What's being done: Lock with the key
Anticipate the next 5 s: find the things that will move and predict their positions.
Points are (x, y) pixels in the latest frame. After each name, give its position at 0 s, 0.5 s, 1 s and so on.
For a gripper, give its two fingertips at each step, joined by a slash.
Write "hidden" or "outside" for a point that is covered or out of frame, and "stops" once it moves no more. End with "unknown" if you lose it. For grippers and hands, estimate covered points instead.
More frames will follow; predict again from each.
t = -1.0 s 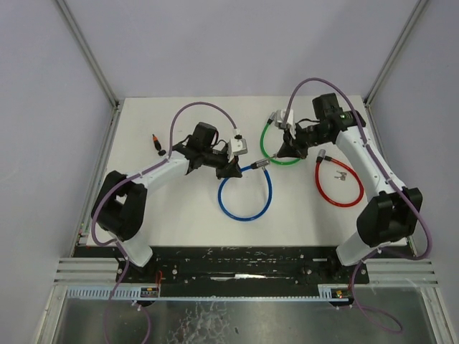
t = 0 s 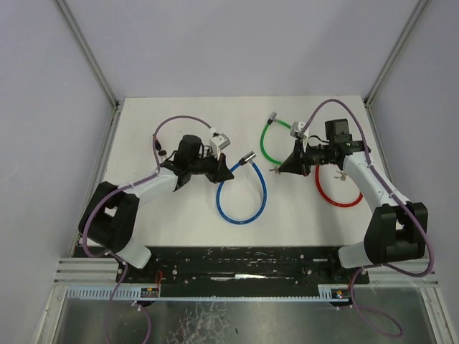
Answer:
small silver keys: (275, 171) (273, 173) (272, 176) (269, 181) (269, 185) (275, 189) stops
robot's left gripper: (233, 175)/(234, 175) (228, 173)/(230, 173) (215, 169)/(222, 171) (198, 157)/(218, 165) (194, 154)/(214, 164) (197, 154)/(215, 165) (198, 151)/(214, 164) (188, 112)/(210, 122) (177, 97)/(204, 105) (174, 100)/(202, 107) (174, 101)/(202, 108)
robot's right gripper: (279, 169)/(279, 169) (276, 172)/(276, 172) (275, 175)/(275, 175) (272, 180)/(272, 180) (271, 184)/(272, 184) (274, 179)/(278, 174) (281, 168)/(289, 151) (293, 121)/(315, 100) (304, 104)/(332, 88) (311, 97)/(341, 85) (311, 96)/(342, 84)

